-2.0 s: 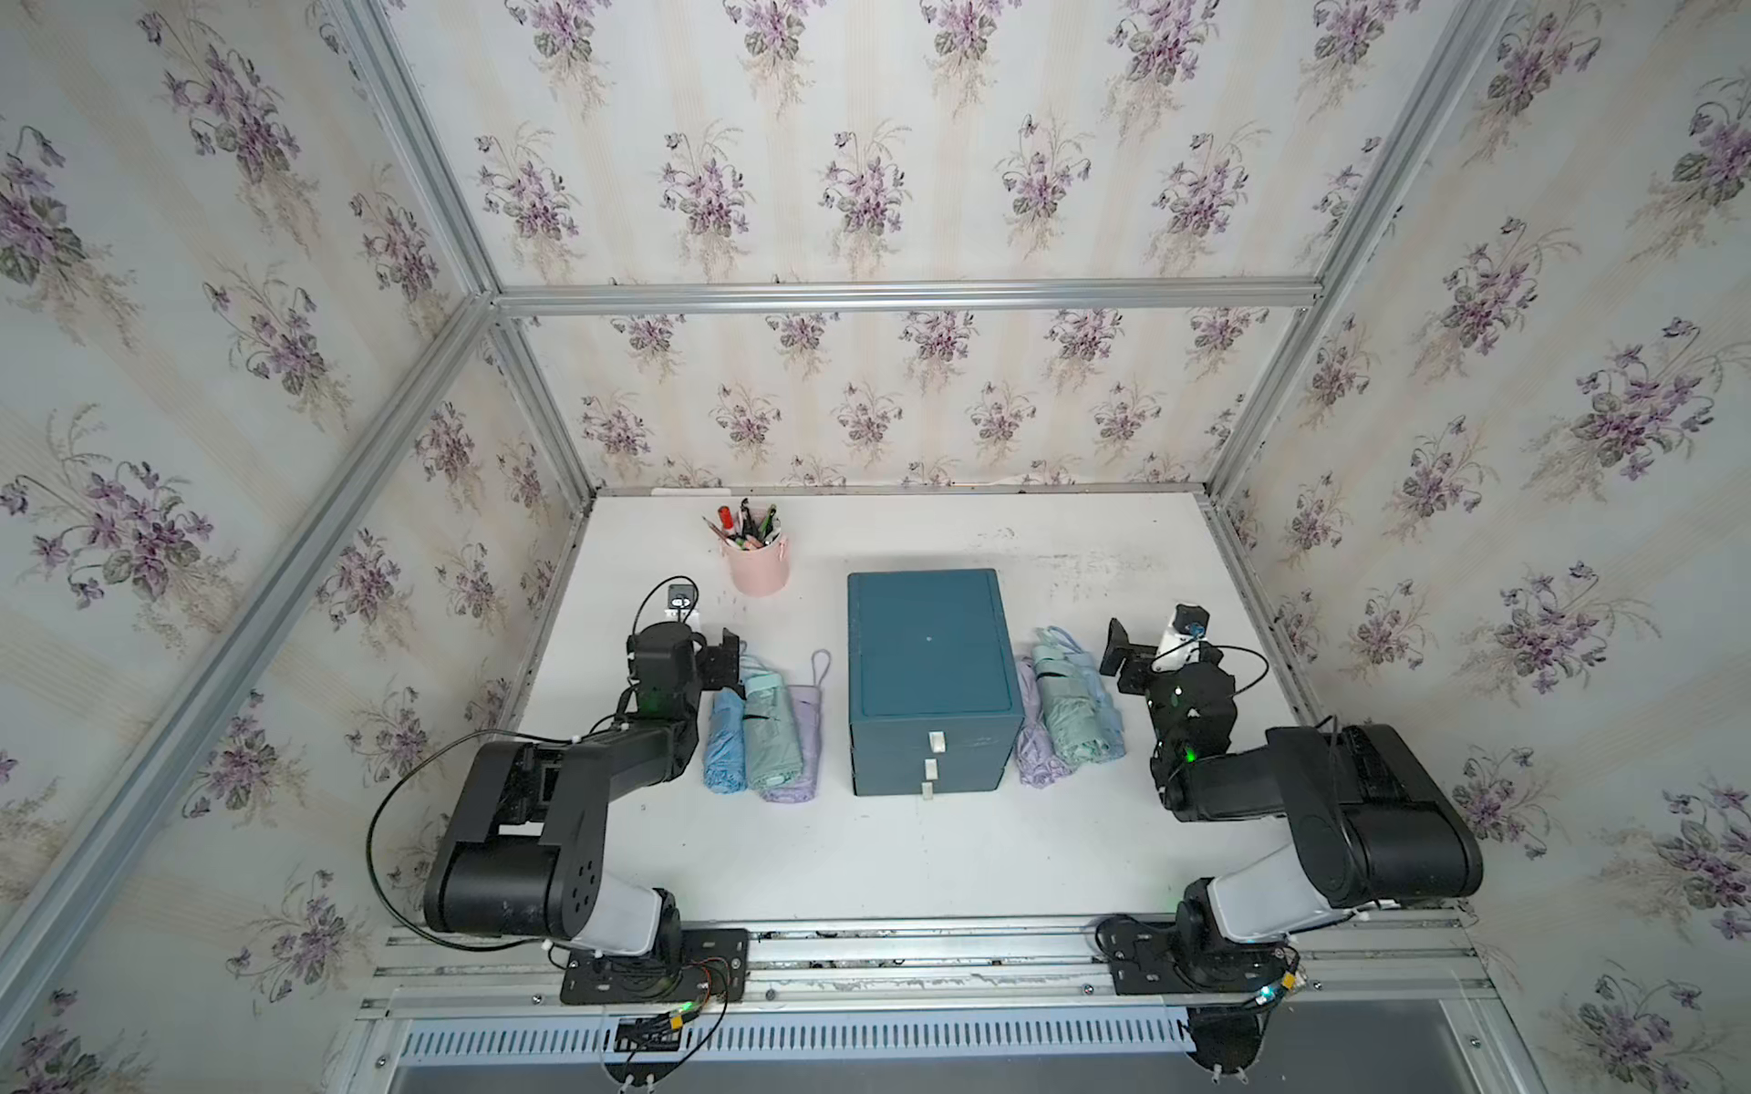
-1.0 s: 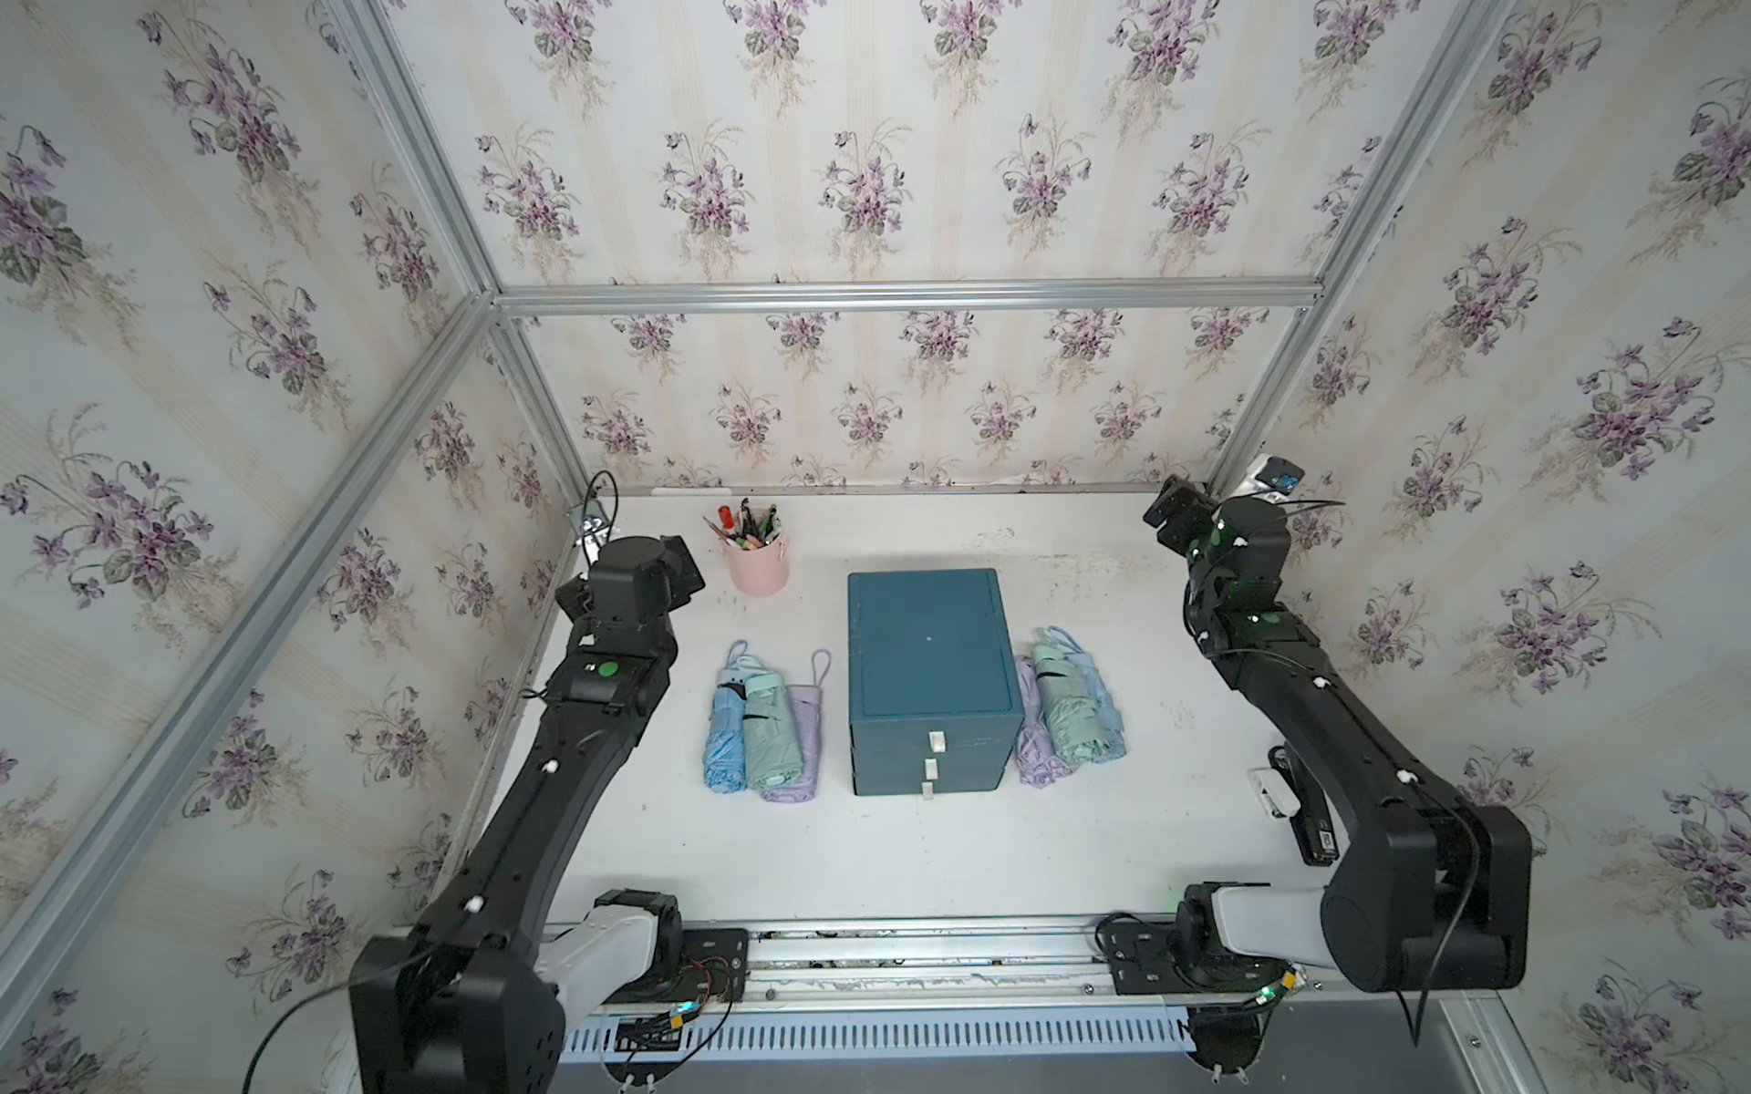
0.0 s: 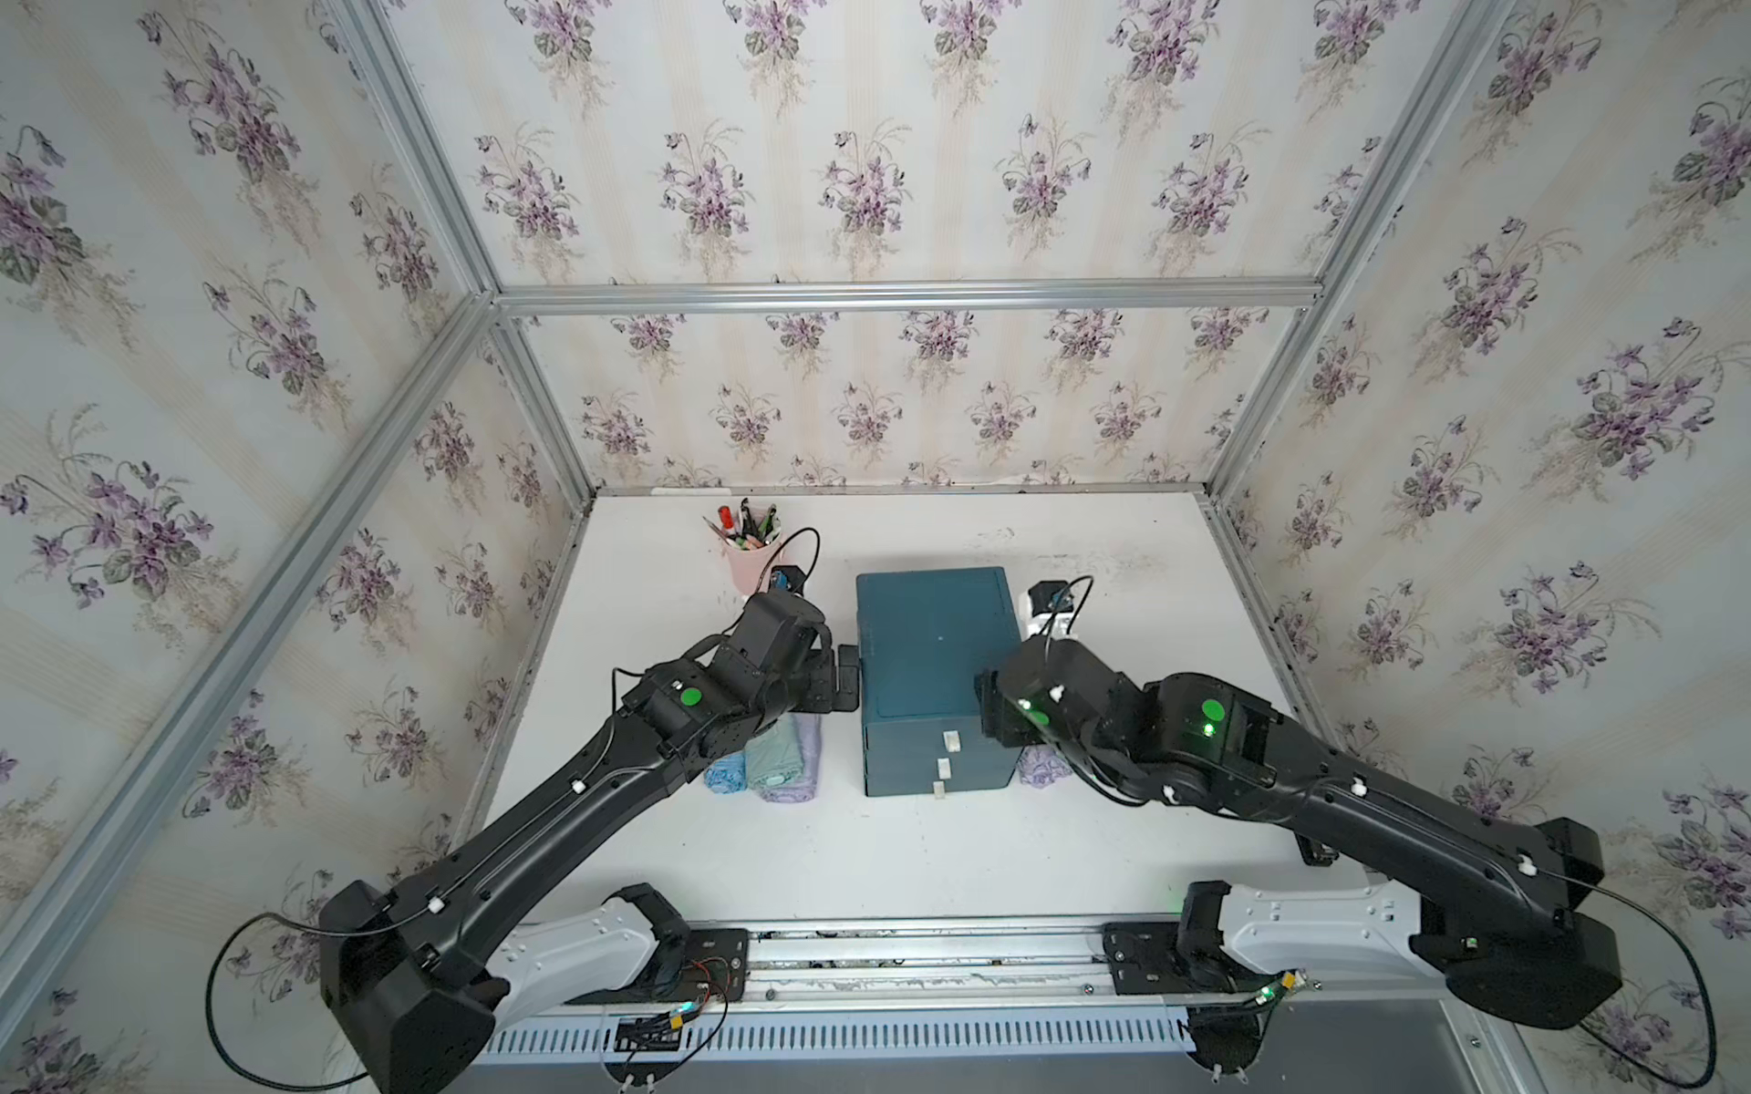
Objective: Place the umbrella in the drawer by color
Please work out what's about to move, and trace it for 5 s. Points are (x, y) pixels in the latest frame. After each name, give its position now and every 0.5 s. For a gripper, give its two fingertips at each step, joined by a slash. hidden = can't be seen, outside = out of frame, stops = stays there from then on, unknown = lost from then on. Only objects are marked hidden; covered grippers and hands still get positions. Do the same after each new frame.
teal drawer cabinet: (944, 681) (944, 681) (945, 681) (954, 681) (950, 653) (952, 623) (949, 614) stops
teal drawer with white tab: (944, 670) (944, 670) (945, 670) (957, 670) (952, 642) (952, 609) (949, 599) (947, 605) (950, 637) (951, 661) (952, 684)
teal drawer with white tab: (938, 714) (938, 714) (940, 714) (949, 716) (942, 686) (944, 653) (941, 645) (938, 640) hidden hidden hidden
robot's left gripper: (784, 661)/(858, 664) (780, 673)/(855, 671) (790, 680)/(863, 682) (829, 657)/(893, 660) (866, 623)/(912, 629) (863, 588)/(910, 596) (868, 589)/(912, 596) (868, 582)/(911, 587) (866, 574)/(903, 575) stops
robot's right gripper: (979, 680)/(1035, 677) (939, 787)/(993, 772) (909, 792)/(953, 782) (927, 760)/(960, 755) (929, 711)/(947, 710) (924, 671)/(949, 670) (940, 657)/(958, 657) (944, 654)/(948, 654) (959, 717)/(963, 716) (954, 759)/(958, 758) (938, 768)/(973, 760)

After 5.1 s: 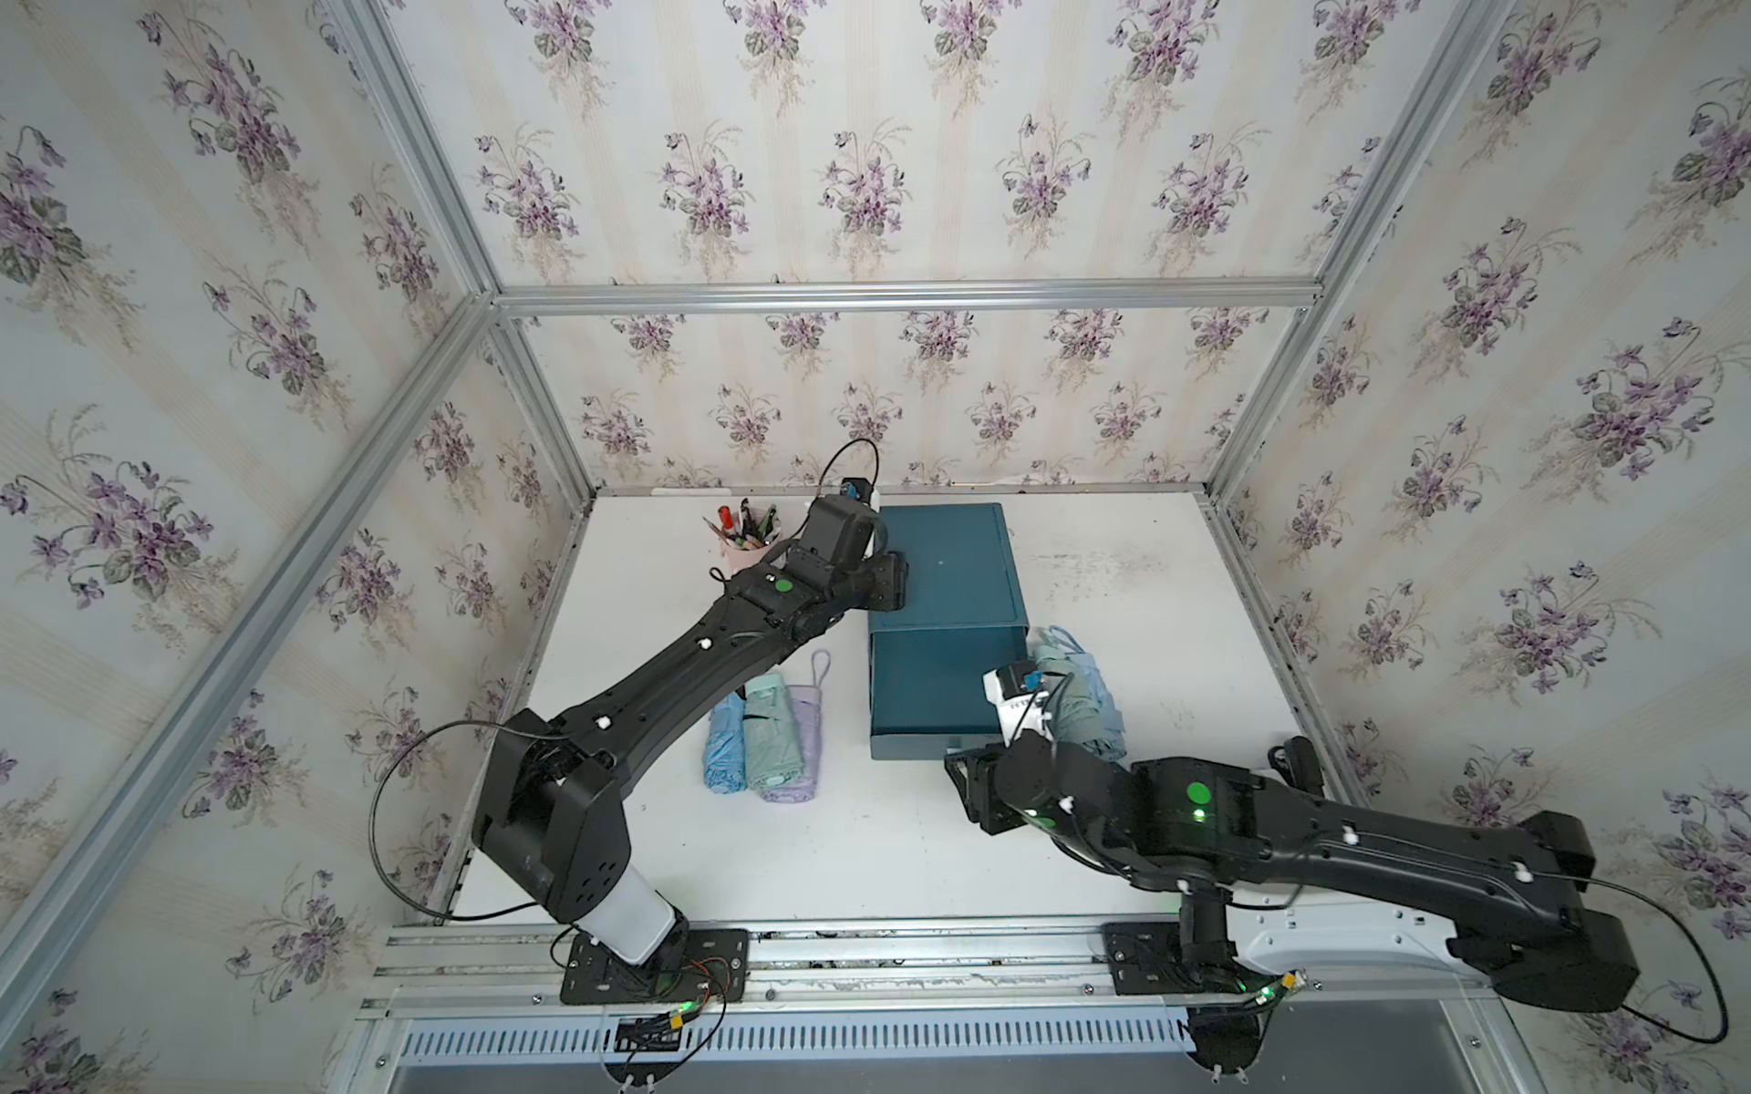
mint green folded umbrella: (1070, 703) (1070, 703) (1070, 703) (1083, 681) (992, 610) (913, 595) (915, 596) (926, 597) (933, 612) (942, 669) (930, 688)
robot's left gripper: (859, 569)/(905, 573) (811, 560)/(871, 569) (807, 606)/(862, 611) (821, 610)/(874, 615) (854, 592)/(909, 600) (891, 585)/(935, 590) (909, 587)/(927, 586) (936, 579)/(942, 578) (928, 589)/(940, 590) (846, 591)/(894, 589) (849, 605)/(897, 603)
robot's right gripper: (948, 759)/(987, 749) (1088, 632)/(1145, 653) (1046, 714)/(1100, 730) (1070, 706)/(1087, 712) (1024, 612)/(1043, 614) (903, 632)/(923, 625) (901, 632)/(946, 621) (939, 639)/(963, 639) (951, 645)/(952, 645) (960, 719)/(964, 720) (943, 712)/(949, 714)

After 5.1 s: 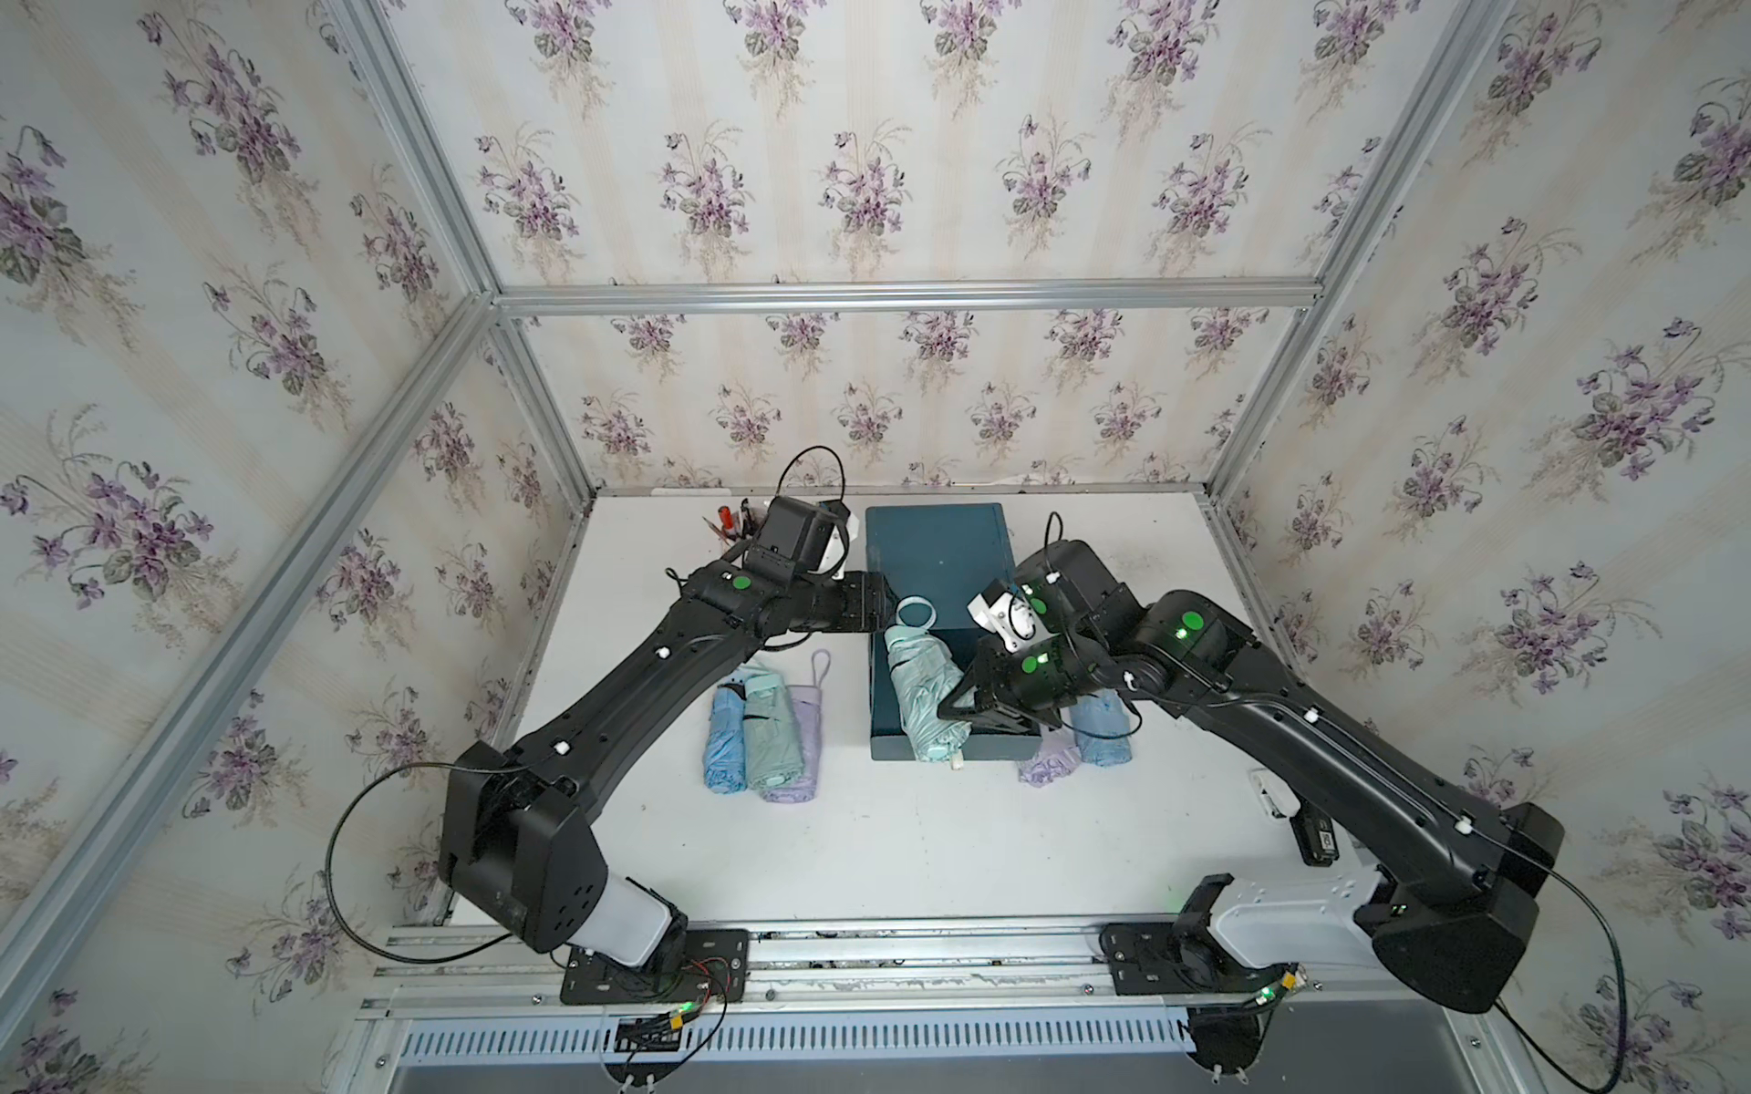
robot's left gripper: (849, 605)/(896, 604) (847, 604)/(897, 605) (856, 610)/(898, 612) (856, 615)/(899, 617) (824, 617)/(875, 618) (722, 721)/(769, 706) (734, 780)/(771, 761) (733, 796)/(776, 774) (737, 794)/(781, 773) (751, 784)/(787, 765) (735, 736)/(762, 721)
robot's right gripper: (942, 713)/(948, 715) (944, 704)/(950, 706) (930, 687)/(936, 690) (905, 686)/(932, 699) (919, 660)/(959, 669) (919, 606)/(956, 604) (924, 557)/(960, 559) (936, 533)/(969, 541) (944, 532)/(977, 539) (933, 558)/(963, 563) (930, 568)/(959, 572)

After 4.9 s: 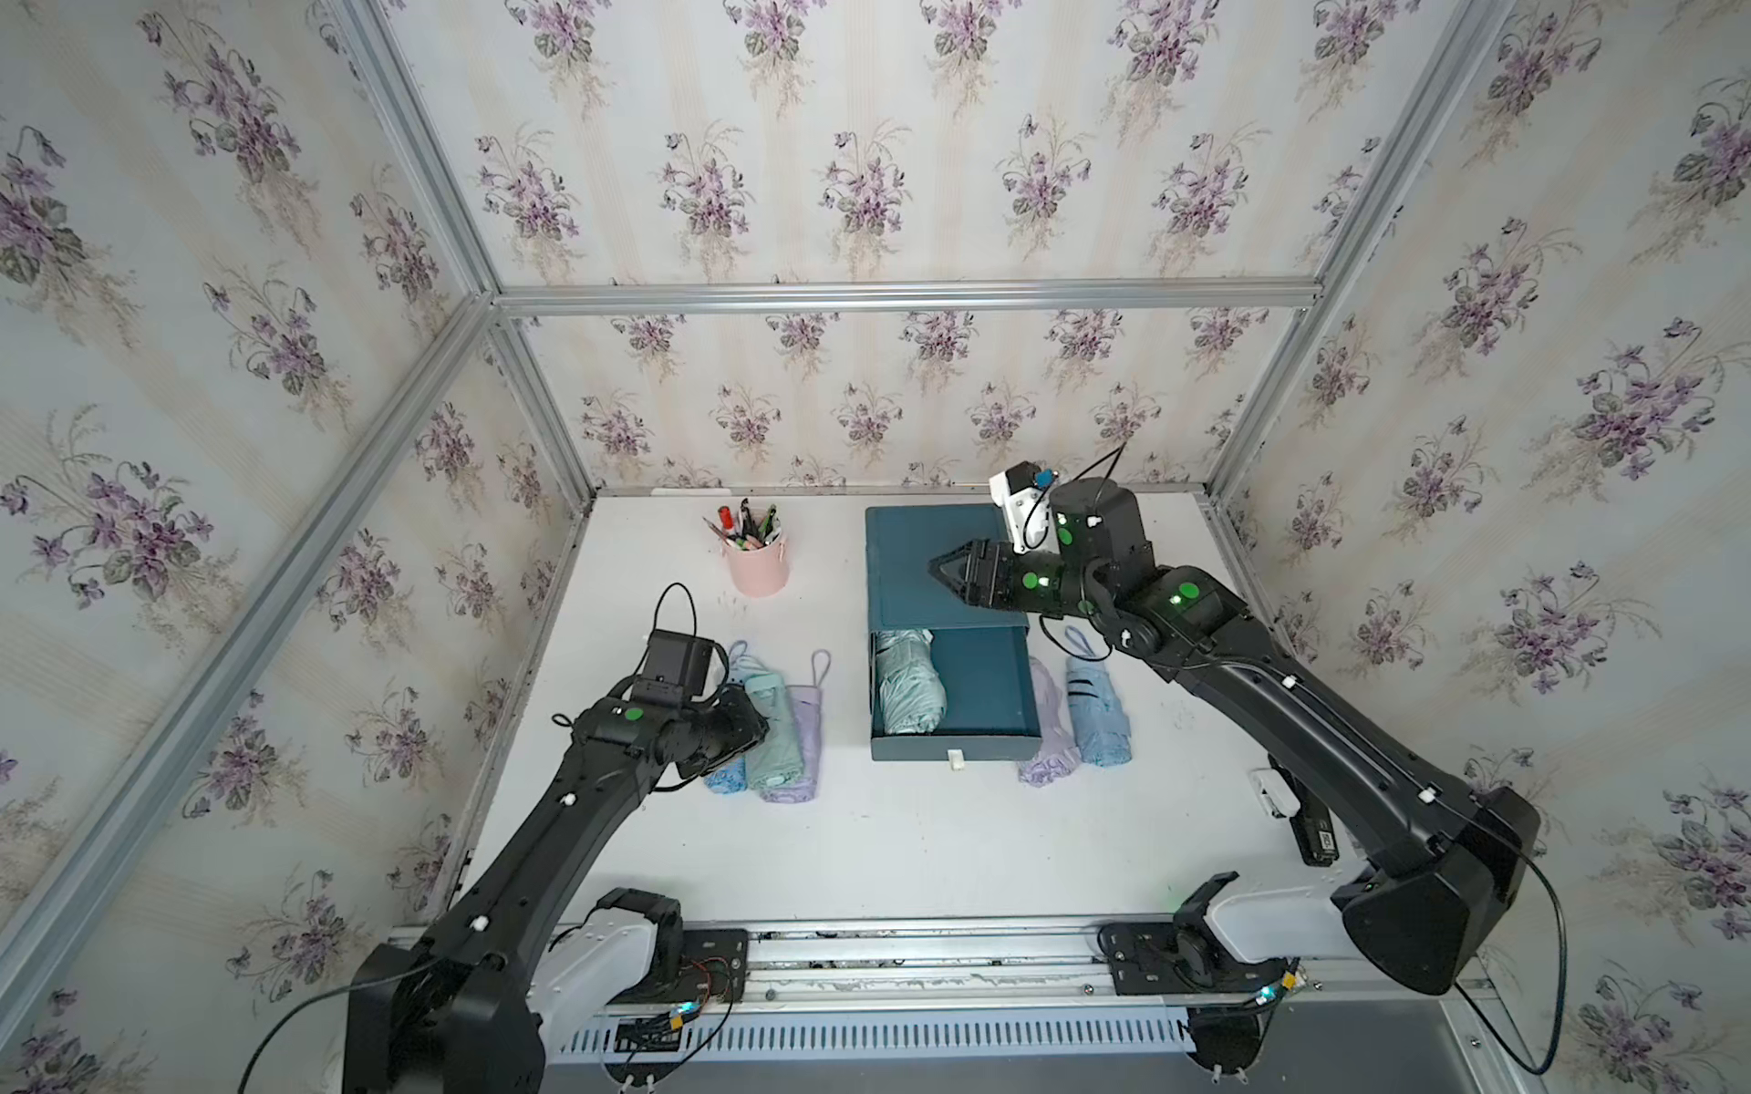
mint green folded umbrella: (769, 728) (773, 726) (778, 711) (774, 677) (775, 653) (782, 646) (818, 626) (821, 637) (826, 638) (827, 624) (847, 611)
robot's left gripper: (739, 742)/(767, 726) (745, 721)/(770, 707) (767, 714)/(770, 713) (756, 653)/(757, 653) (752, 633)/(752, 633) (753, 627)/(754, 626) (756, 647)/(785, 616) (811, 603)/(818, 603) (828, 604)/(829, 604) (817, 582)/(817, 579) (829, 584)/(833, 578)
robot's right gripper: (930, 566)/(959, 570) (930, 569)/(958, 573) (933, 584)/(960, 588) (835, 642)/(872, 632) (766, 688)/(807, 672) (772, 679)/(785, 676) (816, 654)/(825, 653) (822, 669)/(827, 669) (827, 671)/(834, 671) (840, 659)/(859, 659) (856, 661)/(860, 662)

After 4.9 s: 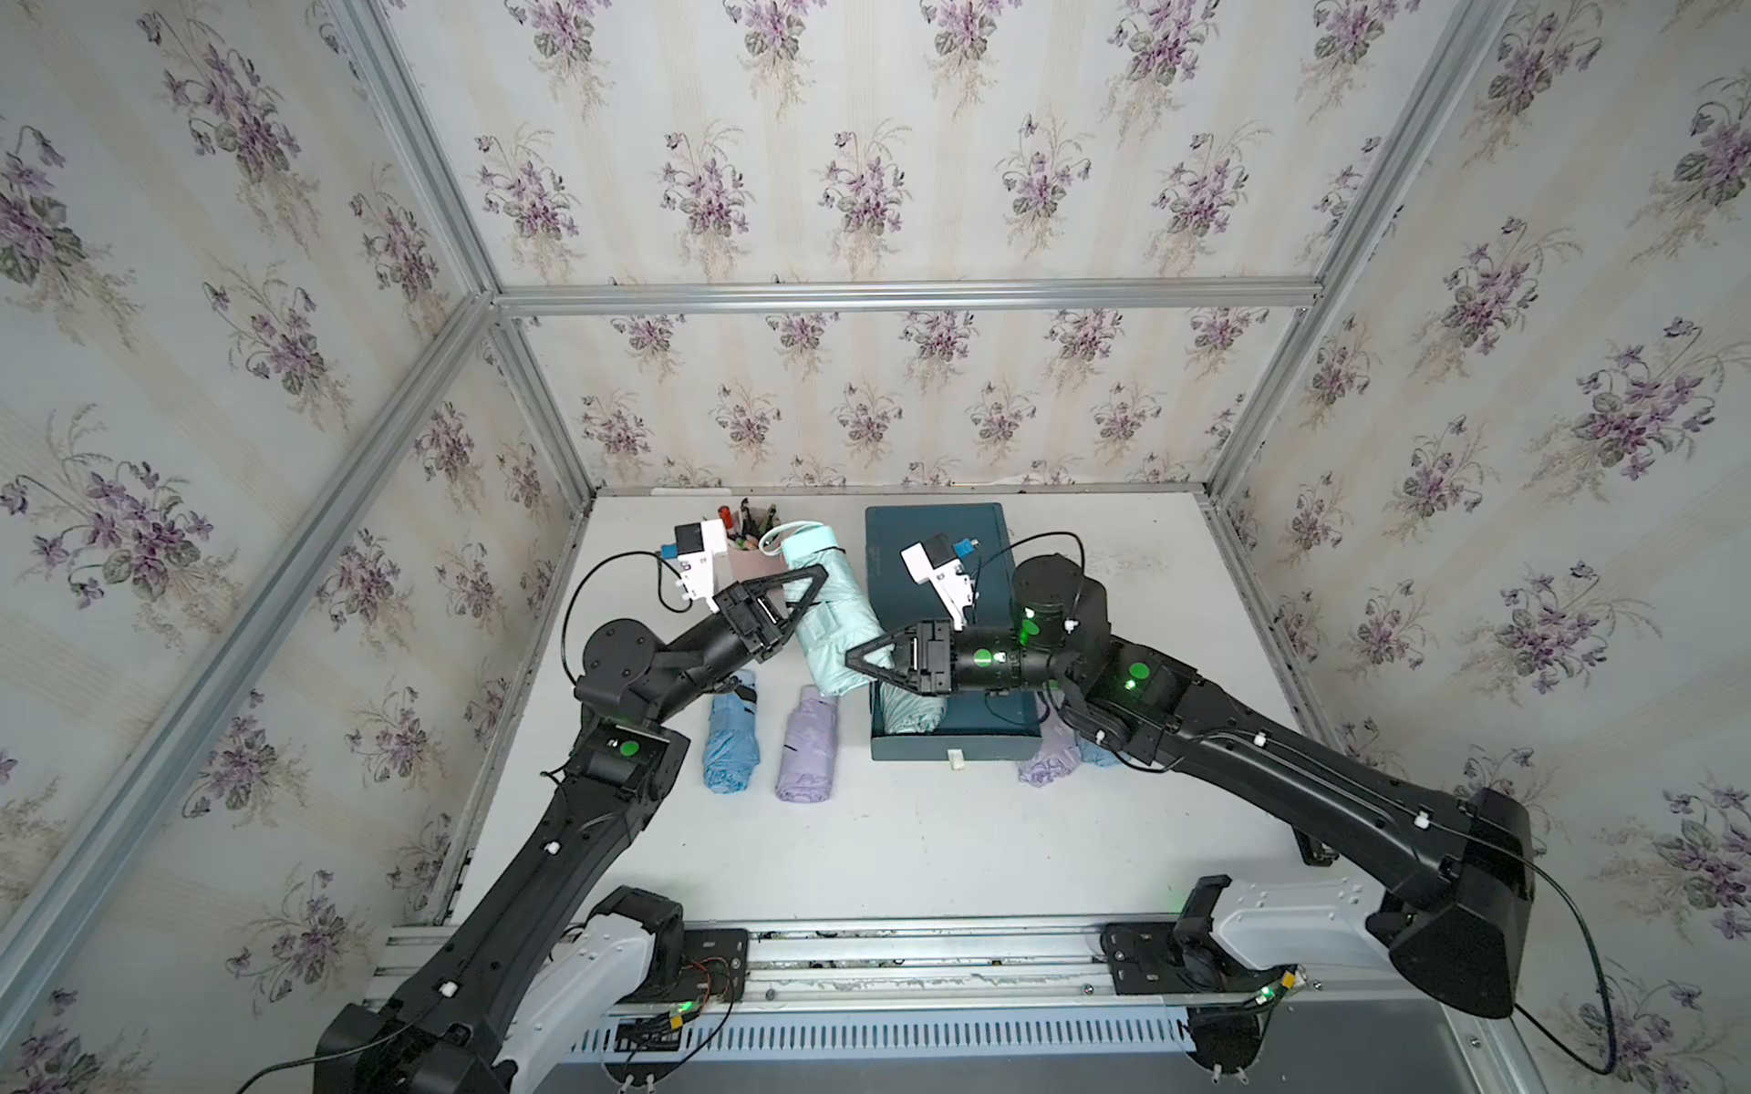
teal drawer with white tab: (952, 689) (952, 689) (952, 689) (952, 689) (952, 689) (952, 689) (952, 689) (957, 678) (951, 651) (947, 613) (946, 592)
mint green folded umbrella: (908, 681) (908, 681) (908, 681) (908, 681) (908, 681) (908, 681) (908, 681) (913, 670) (910, 645) hidden hidden
mint green folded umbrella: (829, 610) (919, 615) (974, 714) (971, 697) (969, 679) (987, 681) (990, 681) (993, 668) (989, 645) hidden hidden
robot's left gripper: (824, 575)/(825, 572) (795, 597)/(842, 578) (847, 599)/(906, 599) (848, 598)/(900, 603) (851, 602)/(900, 609) (842, 601)/(896, 610) (831, 599)/(888, 601) (860, 599)/(903, 600) stops
robot's right gripper: (849, 657)/(855, 658) (930, 666)/(937, 667) (983, 747)/(993, 754) (979, 711)/(990, 721) (967, 690)/(982, 704) (974, 681)/(1003, 692) (965, 810)/(998, 800) (925, 760)/(966, 751) (931, 723)/(962, 718) (920, 676)/(962, 673) (906, 660)/(950, 658)

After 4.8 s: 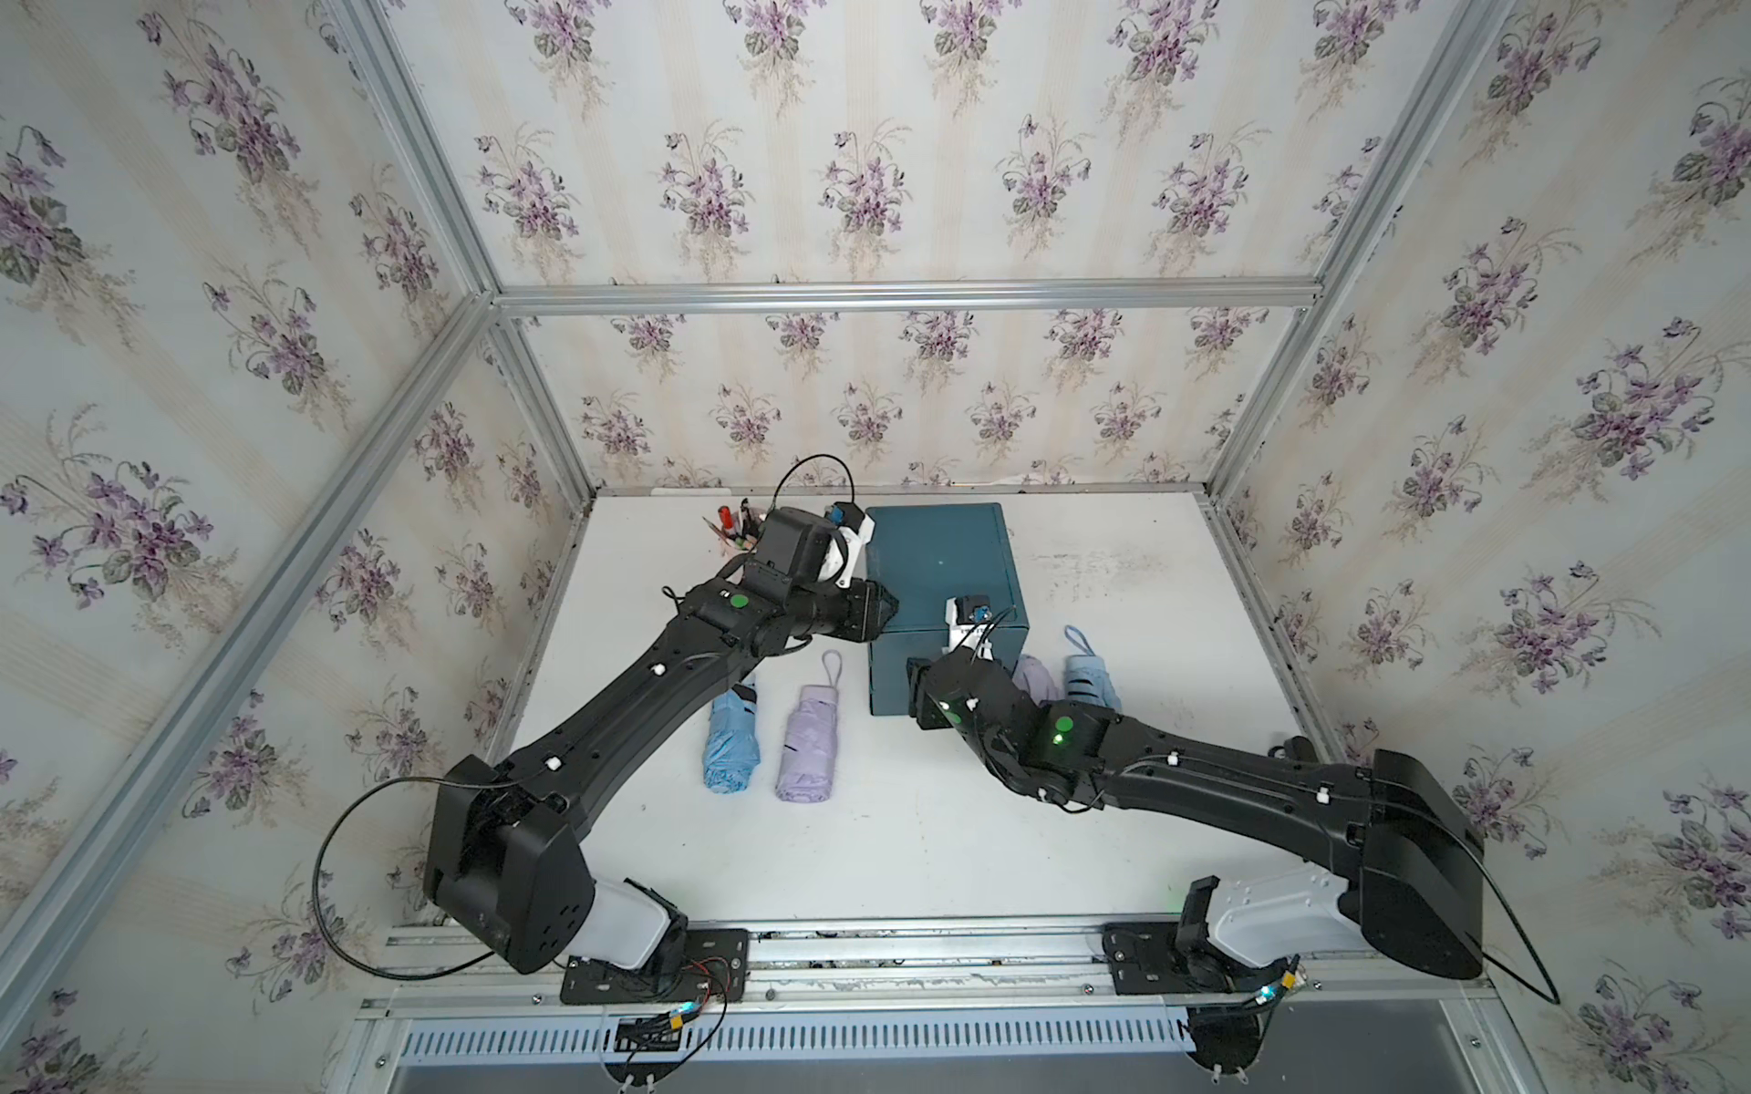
teal drawer with white tab: (938, 640) (938, 640) (938, 640) (938, 637) (938, 635) (937, 636) (930, 645) (938, 679) (945, 713) (947, 724) (947, 728)
robot's right gripper: (910, 662)/(955, 660) (937, 673)/(976, 673) (953, 694)/(966, 702) (946, 689)/(956, 697) (944, 677)/(950, 683) (937, 688)/(939, 689) (920, 710)/(922, 710) (946, 755)/(948, 755) (959, 786)/(961, 786) (958, 801)/(960, 801) (949, 809)/(969, 807)

